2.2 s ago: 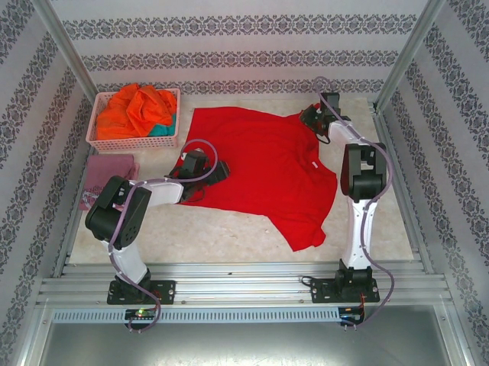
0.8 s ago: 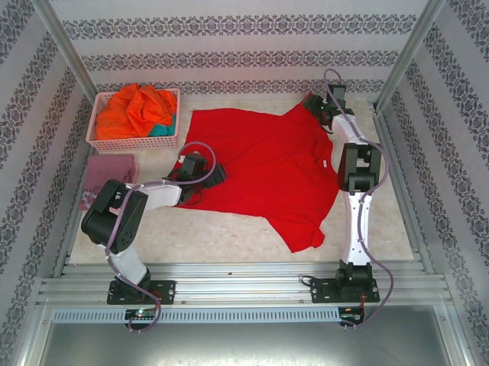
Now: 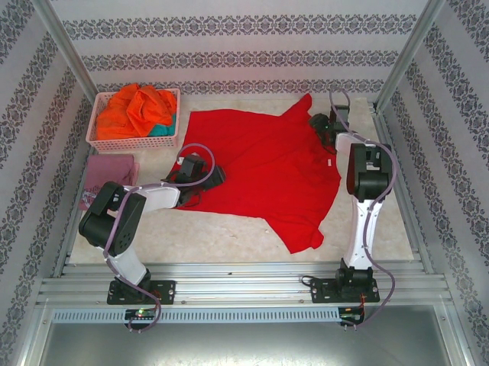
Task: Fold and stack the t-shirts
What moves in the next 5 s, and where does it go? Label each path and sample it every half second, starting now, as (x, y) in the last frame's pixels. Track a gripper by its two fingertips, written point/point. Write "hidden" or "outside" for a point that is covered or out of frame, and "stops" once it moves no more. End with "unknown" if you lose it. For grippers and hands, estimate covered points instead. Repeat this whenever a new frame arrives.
robot's left gripper: (198, 184)/(219, 174) (196, 181)/(217, 171) (169, 196)/(189, 180) (169, 205)/(177, 195) (168, 205)/(174, 196) (166, 206)/(171, 199) (169, 201)/(169, 201) (171, 198)/(171, 198) (173, 196)/(173, 195) stops
robot's right gripper: (314, 122)/(322, 132) (316, 106)/(324, 117) (306, 105)/(317, 115) (292, 136)/(307, 143) (293, 147)/(307, 154) (293, 151)/(307, 159) (300, 152)/(315, 160) (321, 209)/(333, 218) (320, 225)/(327, 234) (318, 219)/(325, 228) (318, 214)/(325, 223)

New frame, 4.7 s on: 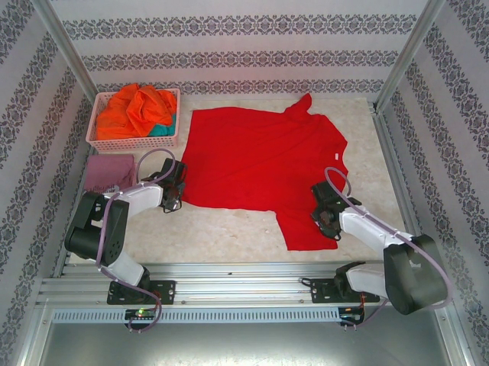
red t-shirt: (268, 167) (268, 167) (268, 167) (268, 167) (269, 166) (269, 165) (269, 161) (268, 154) (267, 152) (267, 149) (267, 146)
robot's left gripper: (174, 195)/(174, 195) (175, 194)/(175, 194) (175, 194)/(175, 194) (176, 193)/(176, 193) (175, 193)/(176, 193) (174, 187)/(174, 186) (175, 175)/(175, 175) (179, 163)/(179, 162) (181, 156)/(181, 156) (180, 149)/(180, 149) (184, 142)/(184, 142)
robot's right gripper: (319, 218)/(326, 228) (317, 214)/(325, 223) (319, 215)/(326, 224) (316, 220)/(322, 227) (319, 222)/(319, 222) (331, 212)/(331, 212) (333, 200)/(333, 200) (334, 181)/(334, 181) (333, 167)/(333, 167) (331, 154)/(331, 154) (330, 145)/(330, 145)

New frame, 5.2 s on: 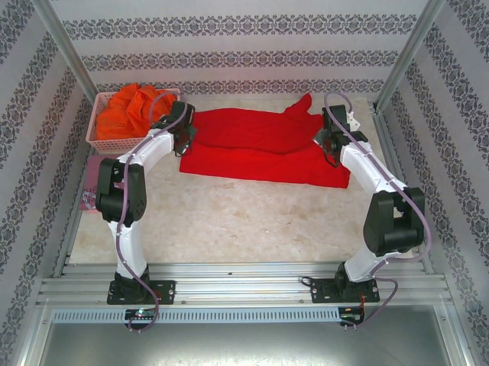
robot's left gripper: (185, 139)/(185, 139) (189, 136)/(189, 136) (188, 136)/(188, 136) (181, 144)/(181, 144) (172, 170)/(172, 169) (173, 167)/(173, 167) (176, 157)/(177, 157) (180, 149)/(180, 149) (182, 146)/(183, 146) (180, 153)/(192, 140) (191, 162)/(208, 145)
robot's right gripper: (329, 140)/(329, 140) (335, 136)/(335, 136) (330, 136)/(330, 136) (330, 141)/(330, 141) (332, 156)/(332, 156) (333, 153)/(333, 153) (332, 143)/(332, 143) (332, 142)/(332, 142) (332, 143)/(332, 143) (326, 132)/(339, 144) (319, 152)/(331, 163)

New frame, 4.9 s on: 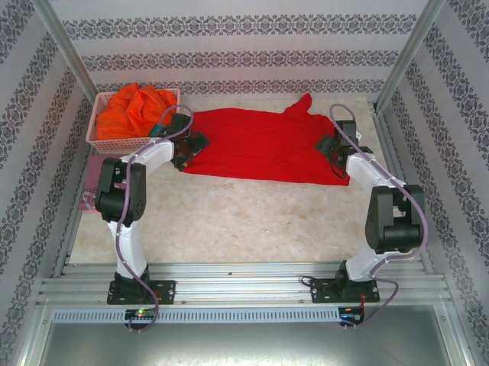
red t-shirt: (267, 146) (263, 152) (262, 167) (260, 171) (257, 180) (255, 188) (254, 189) (259, 189) stops
robot's left gripper: (186, 162)/(204, 145) (189, 170)/(206, 154) (183, 193)/(200, 177) (186, 177)/(206, 162) (183, 189)/(204, 175) (176, 196)/(198, 181) (177, 153)/(189, 144) (166, 159)/(178, 149) (176, 155)/(185, 146) (182, 148)/(189, 141) (183, 152)/(189, 146)
robot's right gripper: (323, 145)/(336, 156) (313, 166)/(324, 178) (313, 187)/(325, 199) (291, 157)/(305, 164) (290, 177)/(304, 184) (296, 183)/(311, 191) (274, 153)/(288, 159) (280, 157)/(293, 164) (289, 161)/(301, 170) stops

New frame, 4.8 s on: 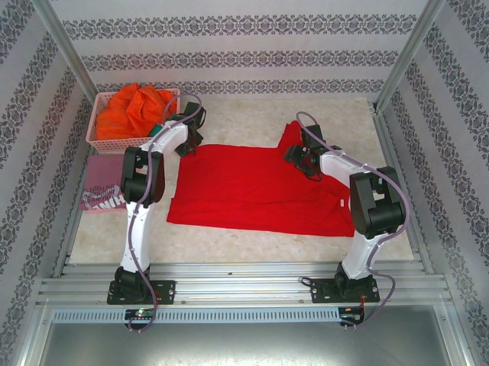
robot's left gripper: (182, 152)/(189, 145) (185, 150)/(186, 149) (184, 152)/(184, 152) (184, 151)/(185, 151) (185, 151)/(185, 151) (185, 151)/(185, 151) (182, 148)/(182, 148) (181, 155)/(181, 155) (181, 156)/(181, 156) (181, 157)/(181, 157) (179, 162)/(179, 162)
robot's right gripper: (289, 158)/(302, 166) (289, 158)/(302, 166) (300, 141)/(313, 150) (297, 132)/(306, 138) (295, 136)/(298, 138) (298, 132)/(298, 132) (306, 133)/(306, 133) (314, 145)/(314, 145) (319, 159)/(319, 159) (323, 168)/(323, 168) (325, 173)/(325, 173)

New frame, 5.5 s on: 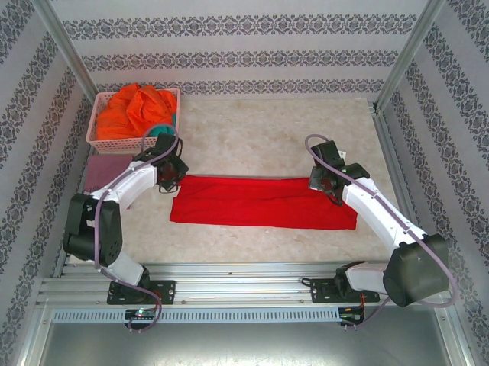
robot's left gripper: (179, 176)/(179, 176) (178, 188)/(178, 188) (178, 201)/(179, 201) (178, 195)/(179, 194) (179, 187)/(179, 186) (178, 159)/(178, 159) (173, 183)/(173, 183) (176, 198)/(176, 198) (165, 196)/(185, 179) (190, 193)/(211, 179) (188, 196)/(210, 183)
robot's right gripper: (325, 181)/(325, 181) (323, 188)/(323, 188) (321, 200)/(321, 200) (324, 192)/(324, 192) (321, 194)/(321, 194) (319, 185)/(319, 185) (319, 190)/(319, 190) (319, 194)/(319, 194) (311, 184)/(329, 189) (313, 196)/(317, 198) (312, 195)/(312, 195)

